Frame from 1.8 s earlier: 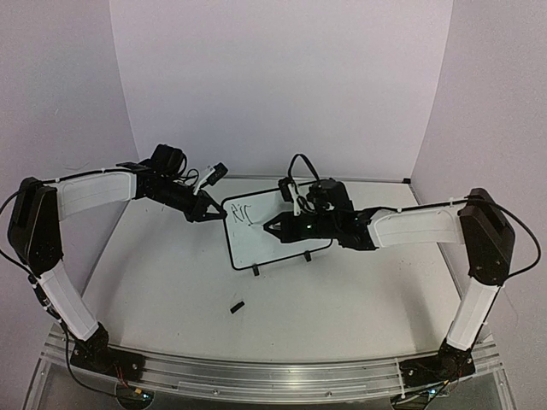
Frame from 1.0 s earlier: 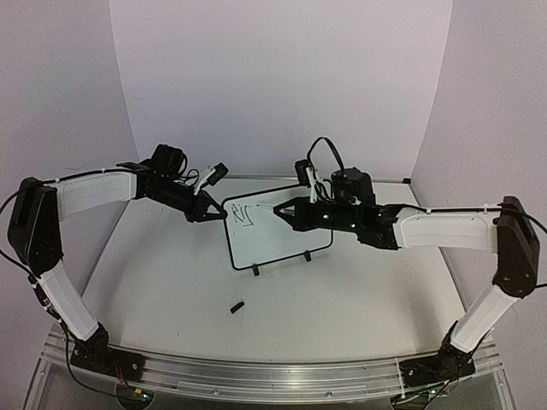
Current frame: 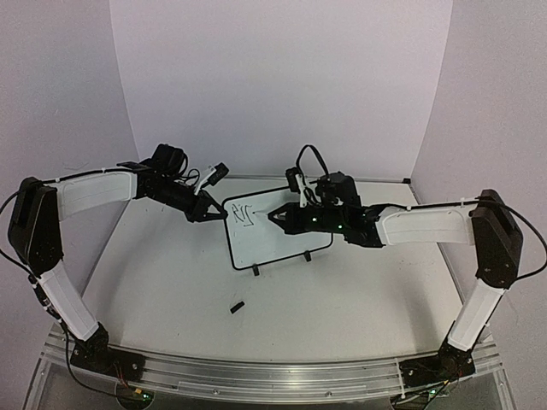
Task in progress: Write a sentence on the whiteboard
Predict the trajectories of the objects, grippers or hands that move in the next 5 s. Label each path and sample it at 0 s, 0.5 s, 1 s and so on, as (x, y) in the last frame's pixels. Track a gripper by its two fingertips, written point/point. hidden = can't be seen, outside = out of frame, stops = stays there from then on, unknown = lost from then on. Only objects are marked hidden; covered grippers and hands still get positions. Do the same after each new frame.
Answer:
white marker pen: (268, 215) (270, 213) (271, 212) (271, 215) (271, 220) (276, 220) (279, 220) (281, 220) (282, 221) (281, 222) (290, 211)
right gripper: (268, 214)/(268, 218) (269, 212)/(269, 216) (271, 210)/(271, 214) (270, 213)/(270, 217) (270, 218)/(270, 222) (275, 219)/(275, 223) (278, 218)/(278, 223) (280, 218)/(280, 222) (281, 219)/(281, 223) (280, 221)/(280, 225) (290, 209)/(290, 213)

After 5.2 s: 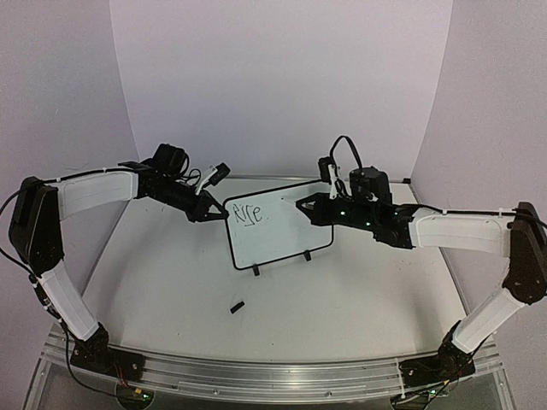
white marker pen: (297, 203) (296, 204) (291, 202) (293, 225) (291, 225) (290, 218) (291, 212) (294, 209) (298, 205) (301, 209) (299, 210)
right gripper: (297, 202)/(297, 206) (295, 202)/(295, 206) (290, 201)/(290, 205) (292, 224)/(292, 228) (290, 225)/(290, 228) (289, 217)/(289, 221) (291, 211)/(291, 216) (293, 208)/(293, 212) (297, 204)/(297, 209) stops

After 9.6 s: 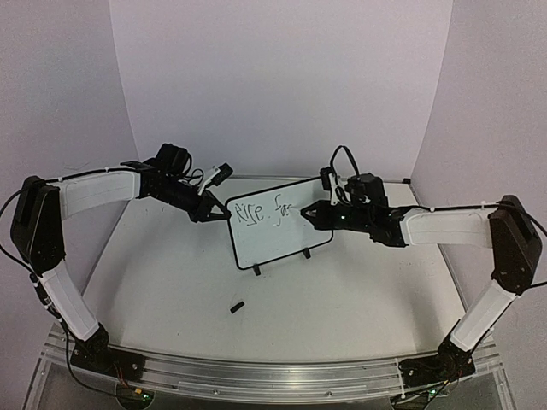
white marker pen: (302, 211) (306, 212) (309, 211) (309, 212) (310, 212) (310, 209) (309, 212) (308, 216) (315, 213) (322, 210) (326, 207)
right gripper: (301, 209)/(301, 214) (306, 210)/(306, 215) (308, 211)/(308, 215) (308, 211)/(308, 215) (310, 210)/(310, 214) (309, 208)/(309, 212) (308, 210)/(308, 214) (308, 215)/(308, 218) (315, 212)/(315, 215) (322, 208)/(322, 212) (326, 206)/(326, 210)

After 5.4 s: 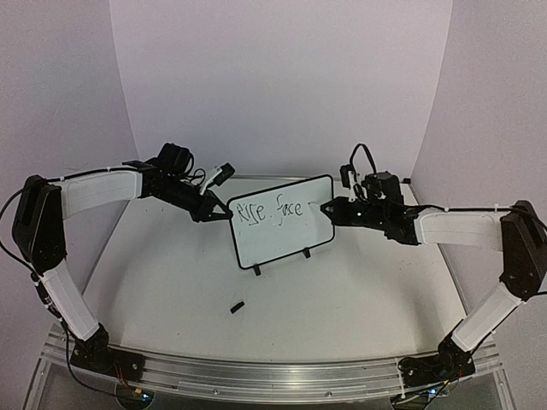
white marker pen: (321, 207) (323, 206) (325, 199) (322, 199) (321, 207) (322, 212) (325, 211) (327, 195) (325, 199) (325, 205) (325, 206)
right gripper: (320, 206)/(320, 210) (322, 205)/(322, 209) (325, 197)/(325, 201) (322, 197)/(322, 201) (321, 205)/(321, 210) (321, 211)/(321, 215) (324, 210)/(324, 213) (327, 193)/(327, 198) (325, 198)/(325, 202) (325, 203)/(325, 207) (325, 205)/(325, 209)

